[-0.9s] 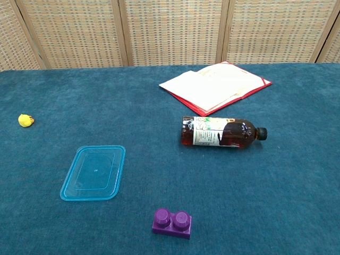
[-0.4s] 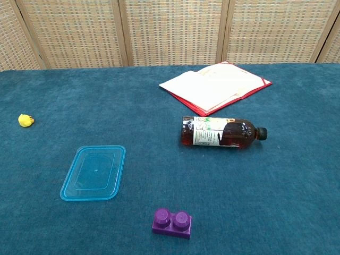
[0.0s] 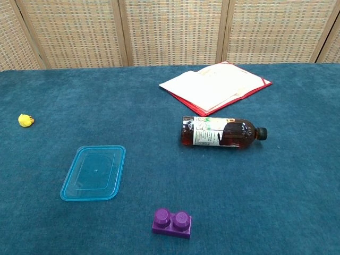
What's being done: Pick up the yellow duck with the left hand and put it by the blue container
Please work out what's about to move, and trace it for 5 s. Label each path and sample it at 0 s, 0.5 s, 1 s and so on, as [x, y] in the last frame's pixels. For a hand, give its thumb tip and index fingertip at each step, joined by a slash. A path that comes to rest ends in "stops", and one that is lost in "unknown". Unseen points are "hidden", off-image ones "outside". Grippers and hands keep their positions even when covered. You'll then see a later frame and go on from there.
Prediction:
yellow rubber duck: [26, 121] [26, 121] [26, 121] [26, 121] [27, 119] [39, 110] [54, 123] [65, 173] [73, 206] [78, 214] [79, 217]
five-fingered robot hand: outside [2, 109]/[14, 91] [23, 121]/[35, 107] [23, 125]/[33, 113] [26, 124]/[33, 115] [37, 116]/[45, 106] [50, 129]/[63, 118] [57, 180]/[78, 168] [63, 213]/[86, 202] [66, 214]/[91, 198] [54, 190]/[96, 143]

